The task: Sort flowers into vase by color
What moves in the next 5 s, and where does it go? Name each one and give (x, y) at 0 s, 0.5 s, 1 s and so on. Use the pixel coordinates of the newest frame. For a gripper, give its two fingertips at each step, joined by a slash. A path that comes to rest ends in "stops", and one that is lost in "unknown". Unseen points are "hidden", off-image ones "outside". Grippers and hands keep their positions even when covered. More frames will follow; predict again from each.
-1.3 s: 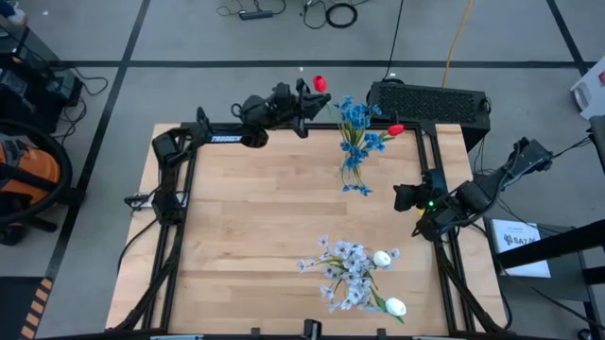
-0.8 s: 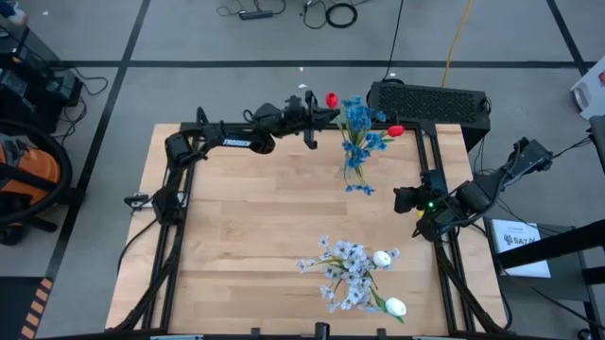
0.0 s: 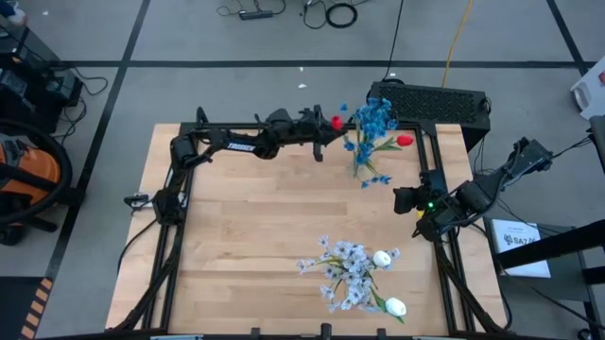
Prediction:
robot's left gripper: (346, 129)/(346, 132) (339, 127)/(338, 135) (310, 122)/(311, 128) (294, 160)/(295, 166) (295, 191)/(296, 199) (296, 196)/(297, 204) (293, 198)/(292, 208) (256, 199)/(254, 207) (240, 201)/(236, 210) (241, 207)/(238, 216) (241, 207)/(238, 216)
robot's right gripper: (395, 190)/(400, 188) (394, 190)/(400, 189) (396, 195)/(402, 193) (398, 198)/(398, 197) (373, 205)/(373, 205) (371, 205)/(371, 205) (376, 198)/(376, 198) stops

